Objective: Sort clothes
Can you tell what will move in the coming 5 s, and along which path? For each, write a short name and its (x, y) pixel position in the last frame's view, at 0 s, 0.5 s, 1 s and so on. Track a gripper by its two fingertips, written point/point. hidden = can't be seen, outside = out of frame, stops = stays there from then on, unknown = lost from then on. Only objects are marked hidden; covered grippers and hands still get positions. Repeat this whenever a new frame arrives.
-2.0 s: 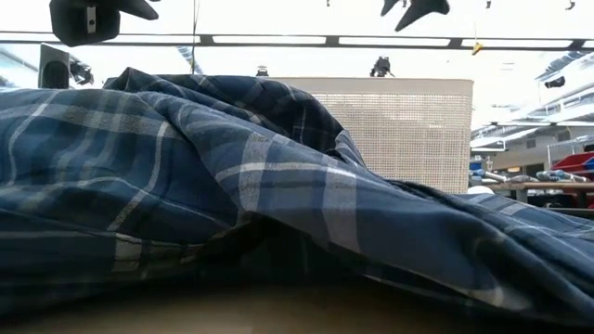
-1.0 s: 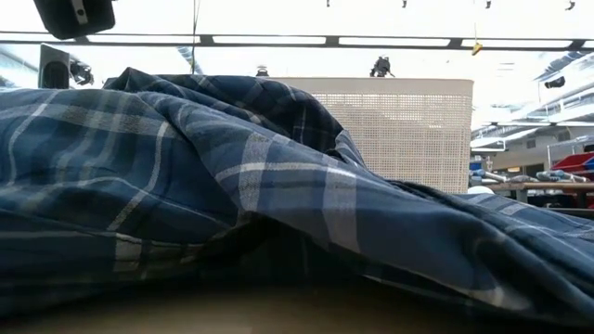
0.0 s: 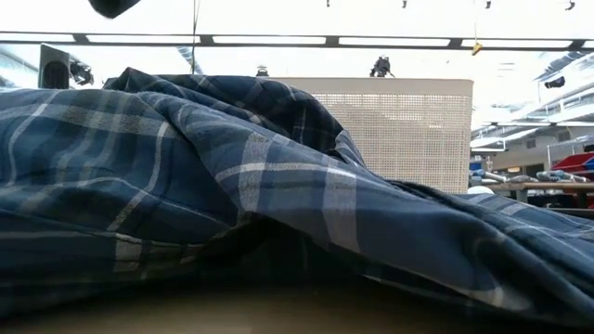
blue plaid shirt: (255, 193) (257, 175) (259, 157) (265, 165) (292, 167) (377, 133) (380, 141) (379, 150) (379, 147) stops
left gripper: outside outside outside outside outside (345, 21)/(340, 20) (361, 59)/(356, 59) (367, 82)/(357, 84) (370, 74)/(341, 80) (373, 67)/(325, 77) (331, 22)/(268, 29)
right gripper: outside outside outside outside (539, 76)/(549, 134) (533, 108)/(535, 153) (533, 101)/(530, 143) (532, 82)/(524, 127) (523, 86)/(514, 129) (513, 91)/(503, 130) (468, 160)/(473, 167)

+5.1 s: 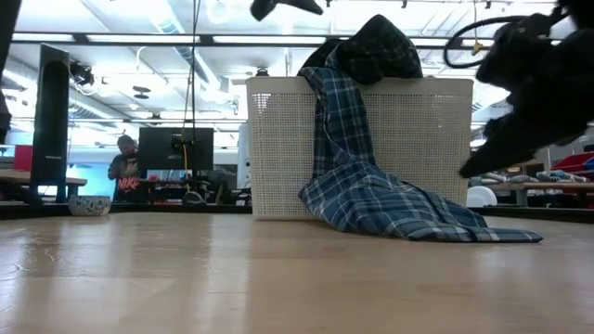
blue plaid shirt: (379, 144) (367, 142) (357, 143) (354, 144) (354, 144) (347, 144) (335, 128) (330, 102) (351, 87) (355, 104) (358, 121)
left gripper: (322, 13)/(257, 19) (277, 12)/(269, 31) (194, 23)/(193, 41) (154, 41)/(156, 59) (148, 52)/(152, 68) (148, 52)/(153, 67) (152, 65)/(159, 78) (155, 86)/(165, 97) (149, 94)/(161, 106) (146, 83)/(158, 96) (143, 72)/(155, 85)
right gripper: (459, 173)/(467, 174) (386, 220)/(392, 222) (315, 87)/(356, 90) (322, 37)/(350, 39) (372, 104)/(384, 108) (344, 187)/(355, 191) (300, 160)/(308, 163) (286, 75)/(293, 78) (305, 26)/(312, 28) (320, 63)/(328, 64) (336, 100)/(344, 101)

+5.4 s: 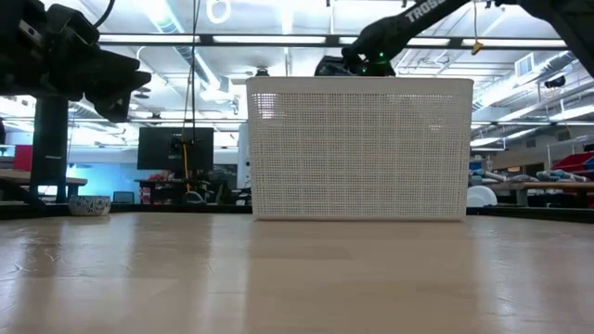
blue plaid shirt: (360, 135) (356, 123) (353, 116) (357, 131) (358, 139) (358, 132) stops
right gripper: (348, 130)/(357, 130) (339, 87)/(379, 90) (330, 63)/(389, 68) (328, 110)/(357, 113) (337, 127)/(362, 128) (332, 92)/(382, 101) (341, 75)/(392, 83) (352, 40)/(401, 48) (388, 25)/(408, 39) (422, 18)/(419, 35) (448, 38)/(442, 54)

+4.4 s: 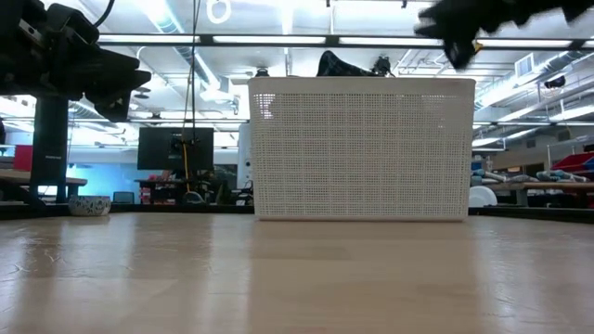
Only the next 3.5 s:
right gripper: (417, 14)/(414, 32) (443, 34)/(437, 50) (469, 52)/(462, 66) (488, 60)/(480, 72) (490, 65)/(481, 76) (480, 87)/(472, 96) (473, 134)/(473, 142) (472, 144)/(474, 152)

